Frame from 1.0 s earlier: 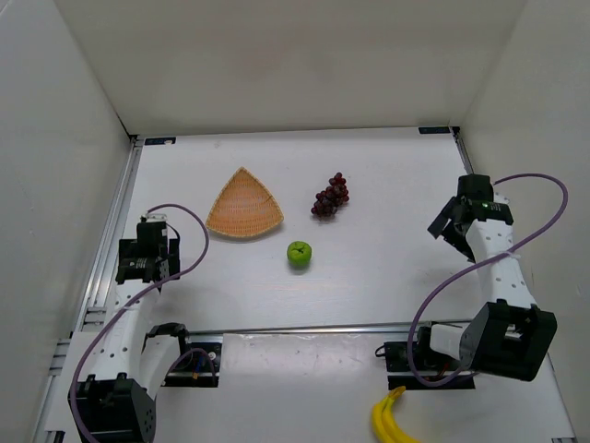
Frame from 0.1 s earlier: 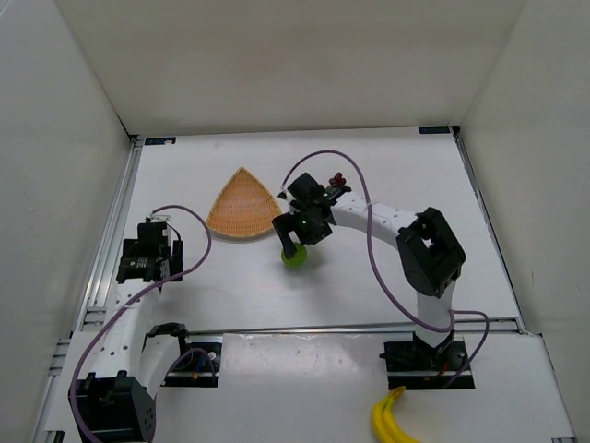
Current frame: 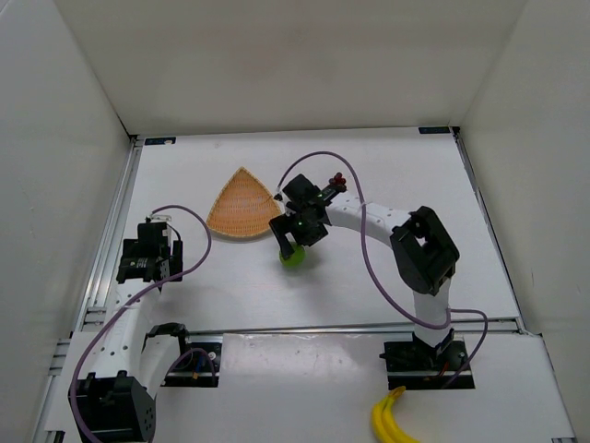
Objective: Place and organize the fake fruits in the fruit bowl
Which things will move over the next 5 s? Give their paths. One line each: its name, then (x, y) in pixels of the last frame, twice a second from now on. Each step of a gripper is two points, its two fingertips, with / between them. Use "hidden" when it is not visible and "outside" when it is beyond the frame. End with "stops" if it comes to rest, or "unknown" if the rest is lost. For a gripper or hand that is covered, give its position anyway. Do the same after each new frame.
green apple: (292, 255) (259, 216) (237, 197) (235, 206) (241, 213) hidden hidden (244, 211) (241, 210) (243, 214) (252, 216)
bunch of dark red grapes: (330, 196) (330, 196) (330, 196) (330, 196) (330, 196) (330, 196) (329, 196) (298, 156) (240, 169) (230, 193) (233, 200)
robot's left gripper: (134, 274)/(167, 273) (135, 276)/(168, 276) (135, 276)/(168, 277) (137, 226)/(171, 232) (268, 154)/(291, 173) (320, 186)/(339, 203) (324, 199)/(330, 204) (296, 158)/(304, 165) (227, 182)/(235, 187) (214, 187)/(237, 199) (173, 146)/(204, 157)
robot's right gripper: (285, 256)/(307, 244) (281, 245)/(297, 237) (234, 206)/(255, 202) (271, 189)/(301, 189) (418, 205)/(446, 226) (446, 224)/(474, 247) (442, 225)/(470, 247) (428, 221)/(456, 242) (402, 222)/(432, 238) (403, 222)/(434, 238) (398, 215)/(429, 229)

